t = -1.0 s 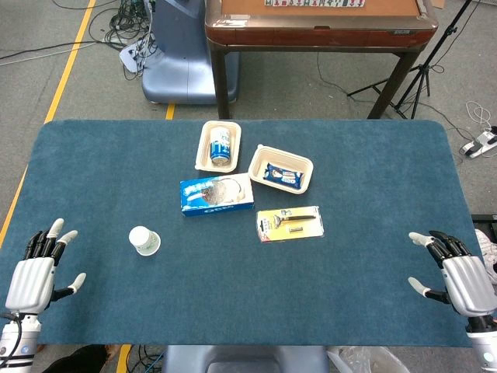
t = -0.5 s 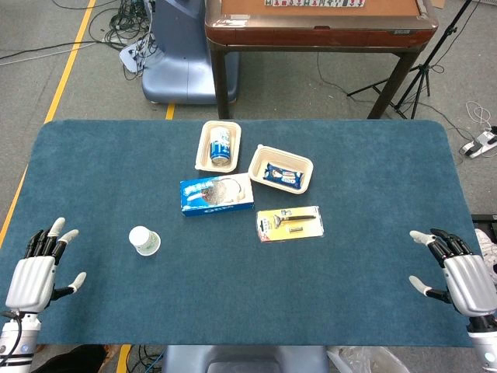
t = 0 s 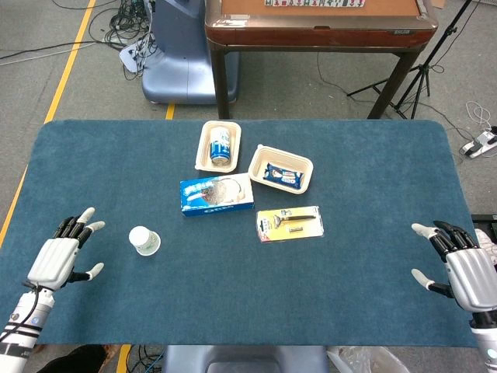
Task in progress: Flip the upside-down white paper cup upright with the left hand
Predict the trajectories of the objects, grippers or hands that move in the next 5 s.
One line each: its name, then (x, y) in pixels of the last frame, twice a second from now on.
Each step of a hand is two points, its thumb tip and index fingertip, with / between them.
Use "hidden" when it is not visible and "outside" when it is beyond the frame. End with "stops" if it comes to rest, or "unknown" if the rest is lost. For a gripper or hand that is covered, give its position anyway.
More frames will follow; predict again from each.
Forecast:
white paper cup: (144, 240) (144, 240) (144, 240) (144, 240) (151, 239) (175, 234) (173, 239) (158, 237) stops
left robot hand: (102, 264)/(104, 223) (125, 258)/(134, 221) (137, 253)/(148, 220) (139, 249)/(148, 224) (144, 248)/(151, 224) (169, 243)/(173, 221) (169, 249)/(172, 227) (151, 251)/(161, 214) (156, 250)/(168, 216) (165, 249)/(175, 221) (163, 249)/(170, 219)
right robot hand: (412, 270)/(412, 225) (411, 270)/(411, 226) (413, 272)/(412, 227) (414, 273)/(415, 228) (415, 274)/(415, 229) (416, 274)/(417, 229) (419, 275)/(420, 230) (419, 275)/(421, 230) (422, 276)/(425, 231) (426, 277)/(429, 232) (426, 278)/(430, 232)

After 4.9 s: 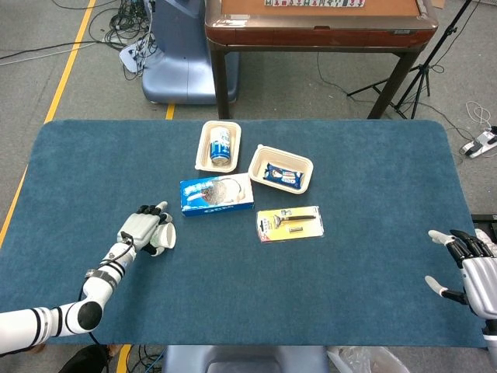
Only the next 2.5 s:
white paper cup: (158, 236) (159, 236) (172, 229) (179, 235) (176, 237) (168, 238)
left robot hand: (163, 249)/(172, 219) (162, 248)/(166, 220) (175, 240)/(179, 215) (178, 248)/(185, 221) (177, 251)/(183, 221) (169, 251)/(174, 213)

